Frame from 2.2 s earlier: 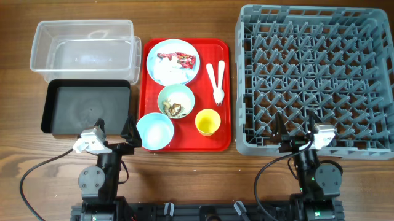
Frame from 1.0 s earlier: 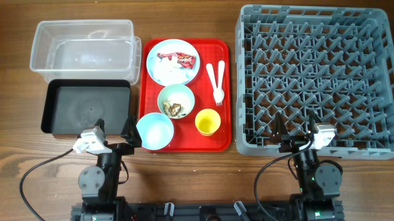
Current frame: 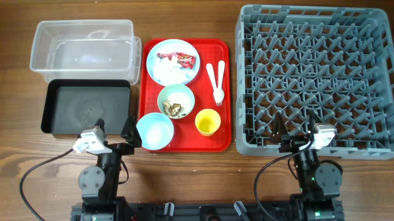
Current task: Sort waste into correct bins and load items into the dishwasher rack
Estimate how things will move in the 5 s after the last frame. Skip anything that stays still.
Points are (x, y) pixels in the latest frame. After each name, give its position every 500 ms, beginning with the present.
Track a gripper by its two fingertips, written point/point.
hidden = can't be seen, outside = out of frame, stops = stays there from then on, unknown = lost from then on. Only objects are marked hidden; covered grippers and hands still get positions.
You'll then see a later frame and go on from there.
crumpled white napkin: (170, 70) (170, 70) (170, 70) (170, 70) (170, 70) (170, 70) (170, 70) (170, 70) (164, 67) (121, 50) (92, 49)
robot's left gripper: (102, 119)/(130, 115) (104, 119)/(132, 115) (108, 116)/(136, 115) (99, 102)/(130, 101) (119, 58)/(151, 57) (152, 49)/(180, 48) (161, 65)/(182, 65) (170, 68)/(171, 68) (170, 61)/(170, 61) (147, 33)/(147, 33) (78, 37)/(89, 33)

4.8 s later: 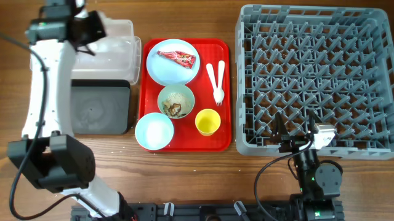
crumpled white napkin: (92, 39) (92, 63) stops
red wrapper: (178, 59) (178, 59) (178, 59) (178, 59) (178, 59) (177, 58) (176, 57) (168, 61) (140, 82) (113, 102) (93, 117)
robot's left gripper: (93, 30)/(93, 30) (75, 43)/(102, 33) (142, 33)/(169, 29) (166, 62)/(186, 52) (169, 61)/(185, 53) (175, 60)/(177, 59) (175, 61)/(175, 61) (163, 49)/(163, 49) (87, 84)/(87, 83) (81, 106)/(82, 106) (82, 120)/(86, 106)

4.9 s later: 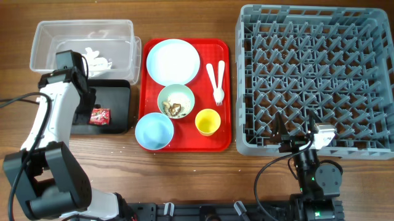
red wrapper: (93, 117) (93, 117) (93, 117) (93, 117) (89, 108) hidden (76, 65) stops
robot's left gripper: (82, 119)/(85, 108) (82, 117)/(87, 102) (92, 123)/(98, 105) (95, 118)/(98, 111) (90, 103)/(90, 103) (74, 63)/(74, 63) (74, 70)/(89, 45) (103, 57)/(130, 41) (143, 72)/(174, 67) (179, 91)/(203, 94) (192, 102)/(204, 104)

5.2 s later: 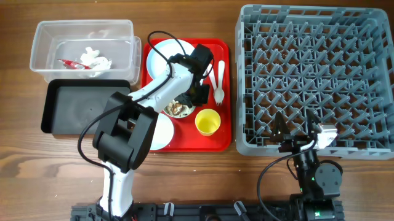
green bowl: (179, 101) (179, 98) (179, 98) (179, 98) (180, 96) (180, 93) (161, 98) (117, 104) (99, 100) (96, 95) (92, 94)
rice and food scraps: (179, 105) (179, 103) (179, 103) (179, 103) (179, 100) (179, 98) (161, 102) (116, 108) (97, 105) (96, 110) (98, 113)
robot's left gripper: (195, 103)/(198, 104) (193, 97)/(199, 98) (194, 95)/(199, 96) (194, 95)/(198, 95) (197, 92)/(199, 92) (197, 93)/(197, 93) (183, 85)/(183, 85) (125, 92)/(125, 92) (97, 87)/(97, 87) (91, 86)/(91, 86) (82, 87)/(82, 87)

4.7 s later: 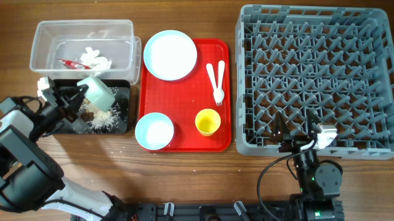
green bowl: (97, 93) (89, 95) (88, 95) (115, 87) (162, 97) (170, 99) stops
robot's left gripper: (87, 87)/(87, 87) (78, 88)/(78, 88) (77, 89)/(77, 89) (105, 79)/(105, 79) (181, 90)/(181, 90) (184, 100)/(187, 100) (174, 98)/(196, 98) (143, 75)/(175, 70) (81, 77)/(108, 61) (65, 83)/(91, 64) (65, 83)/(91, 64)
robot's right gripper: (278, 113)/(308, 112) (278, 113)/(308, 112) (278, 113)/(308, 112) (278, 113)/(308, 112) (278, 113)/(308, 112) (278, 113)/(308, 112) (278, 112)/(307, 111) (270, 101)/(299, 95) (249, 52)/(275, 47) (187, 56)/(210, 45) (186, 65)/(204, 66)

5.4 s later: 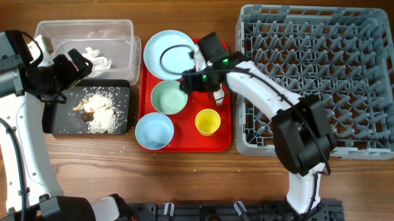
green bowl: (169, 97) (169, 97) (173, 98) (196, 52) (229, 28) hidden (284, 14) (283, 18) (277, 21) (266, 25) (262, 31)
robot's right gripper: (181, 89)/(197, 88) (181, 97)/(191, 96) (189, 97)/(190, 97) (220, 51)/(221, 51) (258, 25)/(258, 25) outside (294, 17)/(294, 17) (291, 21)/(291, 21) (288, 24)/(289, 23) (272, 26)/(280, 23) (255, 33)/(271, 23)

